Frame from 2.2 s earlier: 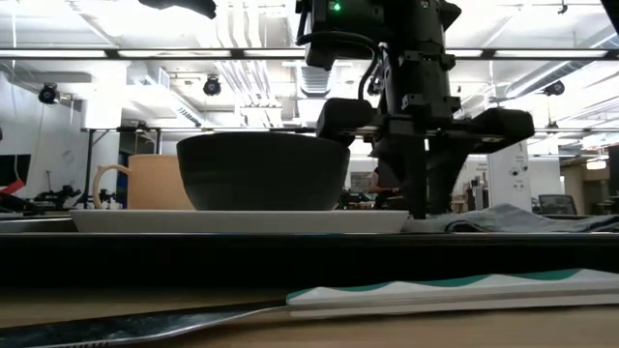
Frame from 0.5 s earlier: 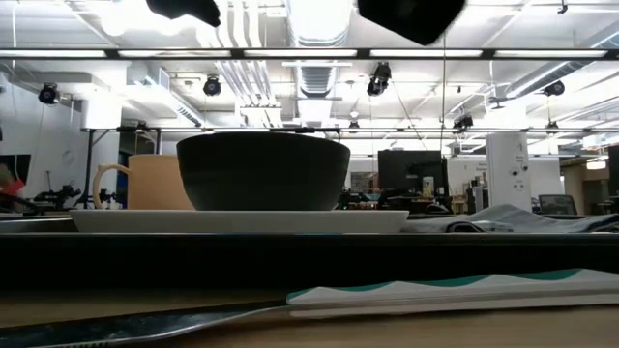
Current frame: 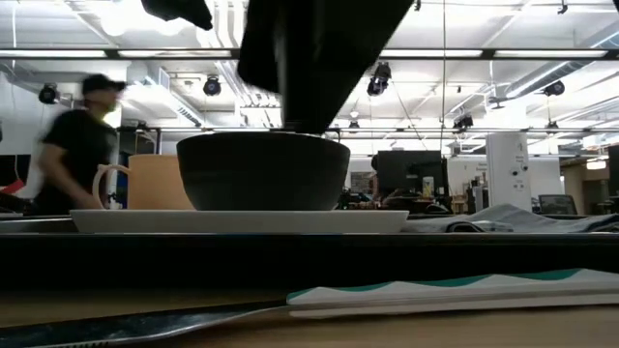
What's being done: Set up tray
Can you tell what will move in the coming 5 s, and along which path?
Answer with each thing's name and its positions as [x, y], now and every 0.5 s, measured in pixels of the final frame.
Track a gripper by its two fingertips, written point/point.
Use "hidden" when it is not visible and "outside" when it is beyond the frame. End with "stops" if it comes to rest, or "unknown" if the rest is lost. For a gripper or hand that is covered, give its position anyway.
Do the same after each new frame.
knife with white and green handle: [314, 306] [314, 306] [320, 287] [350, 194] [379, 102] [403, 66] [419, 115] [435, 164] [457, 203] [465, 216] [470, 224]
robot's left gripper: [212, 25]/[213, 22] [205, 14]/[205, 10] [200, 18]/[201, 15] [200, 19]/[200, 15] [200, 19]/[200, 15] [199, 19]/[199, 16] [182, 31]/[182, 28] stops
robot's right gripper: [354, 41]/[320, 103] [329, 261]/[308, 262] [355, 330]/[335, 318] [326, 284]/[325, 284] outside [369, 102]/[369, 102] [393, 136]/[394, 136] [416, 172]/[416, 172] [431, 213]/[431, 213] [440, 234]/[440, 234] [435, 202]/[452, 204]

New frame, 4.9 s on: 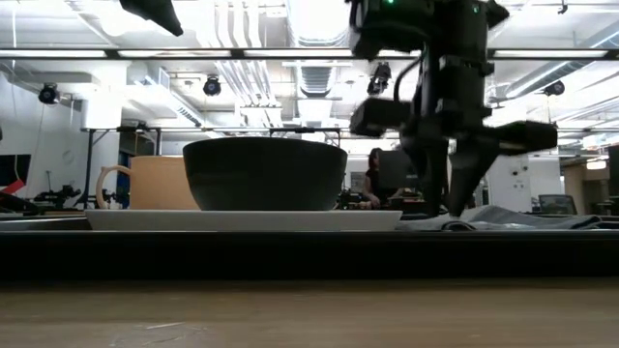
robot's left gripper: [182, 30]/[181, 27] [186, 55]/[188, 54] [228, 94]/[231, 93] [226, 134]/[230, 132] [225, 169]/[229, 168] [204, 173]/[219, 168] [184, 187]/[201, 184] [191, 213]/[209, 210] [182, 229]/[200, 227] [191, 230]/[197, 229] [228, 190]/[233, 189]
robot's right gripper: [434, 219]/[450, 220] [388, 104]/[404, 111] [353, 42]/[366, 53] [354, 31]/[365, 41] [355, 10]/[361, 19] [361, 10]/[365, 17] [363, 3]/[366, 10] [363, 3]/[365, 9] [363, 3]/[365, 9] [362, 3]/[364, 8] outside

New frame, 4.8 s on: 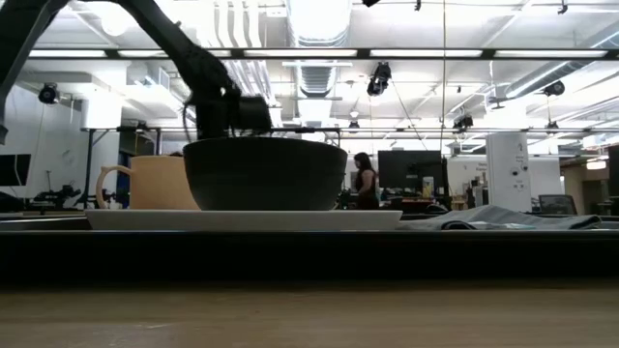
spoon with teal handle: hidden hidden hidden [253, 9] hidden [368, 10] [407, 41] [456, 81] [505, 121] [491, 156] [477, 190]
robot's left gripper: [213, 218]/[219, 217] [241, 136]/[246, 135] [255, 59]/[260, 57] [259, 1]/outside outside outside outside outside stops
robot's right gripper: [363, 2]/[365, 6] outside outside outside outside outside outside [492, 68]/[492, 69] [465, 127]/[466, 128] [450, 193]/[451, 194] [441, 207]/[446, 215]

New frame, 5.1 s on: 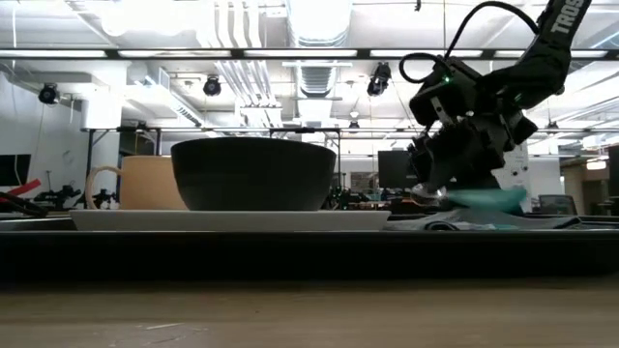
spoon with teal handle: [474, 197] [478, 206] [483, 215] [486, 222] stops
robot's left gripper: outside outside outside outside outside outside outside outside outside [124, 22]/outside [118, 14]/outside
robot's right gripper: [433, 197]/[440, 211] [448, 205]/[460, 224] [455, 201]/[455, 202] [482, 198]/[482, 198] [485, 203]/[485, 203] [481, 218]/[481, 218] [445, 169]/[445, 169] outside outside outside outside

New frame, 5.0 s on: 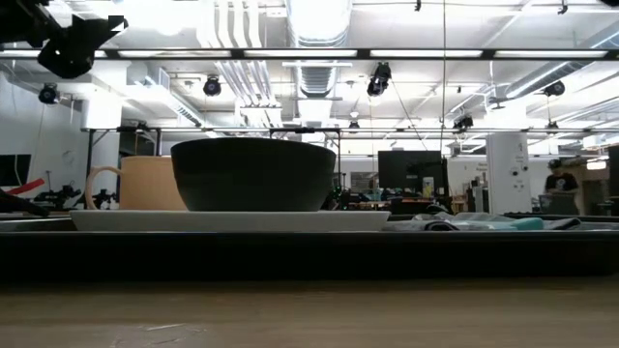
robot's left gripper: [118, 14]/outside [120, 25]/outside [122, 31]/outside [125, 41]/[103, 11] [128, 58]/[105, 34] [129, 74]/[106, 58] [130, 84]/[106, 72] stops

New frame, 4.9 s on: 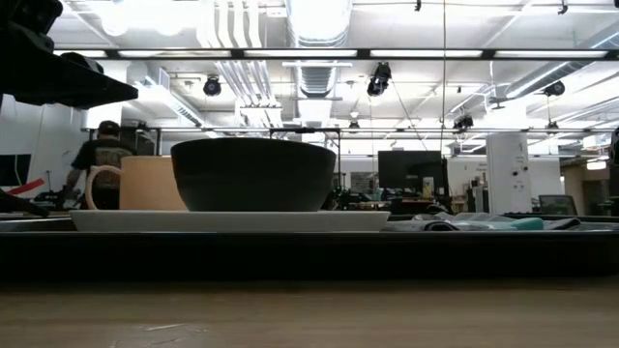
robot's left gripper: [130, 85]/[106, 74] [130, 85]/[106, 74] [130, 85]/[106, 74] [130, 85]/[106, 74] [130, 85]/[106, 74] [127, 103]/[106, 94] [139, 94]/[128, 84] [137, 108]/[126, 100] [139, 98]/[126, 111] [138, 107]/[128, 109] [141, 87]/[132, 75]

